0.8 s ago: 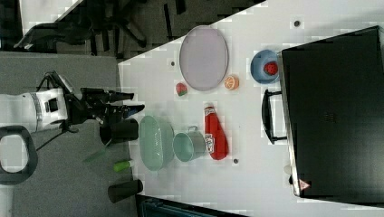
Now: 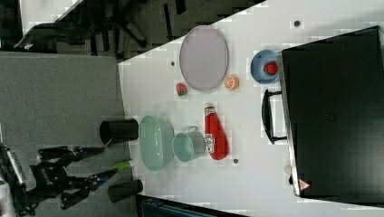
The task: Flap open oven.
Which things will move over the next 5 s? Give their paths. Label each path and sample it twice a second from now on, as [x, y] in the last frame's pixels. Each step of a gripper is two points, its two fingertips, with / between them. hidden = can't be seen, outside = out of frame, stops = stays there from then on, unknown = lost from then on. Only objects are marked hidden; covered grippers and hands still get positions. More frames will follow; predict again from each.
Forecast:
oven door with black handle: [283, 116] [283, 116] [283, 116] [283, 116] [283, 116] [283, 116] [283, 116] [282, 116] [279, 115] [275, 115] [269, 114]
black robot gripper: [106, 149]/[118, 170] [136, 153]/[141, 162] [164, 145]/[168, 150] [192, 134]/[197, 138] [226, 128]/[231, 130] [251, 124]/[256, 126] [268, 123]/[273, 125] [279, 121]/[283, 123] [273, 119]/[278, 120] [264, 117]/[268, 118] [253, 115]/[257, 116]

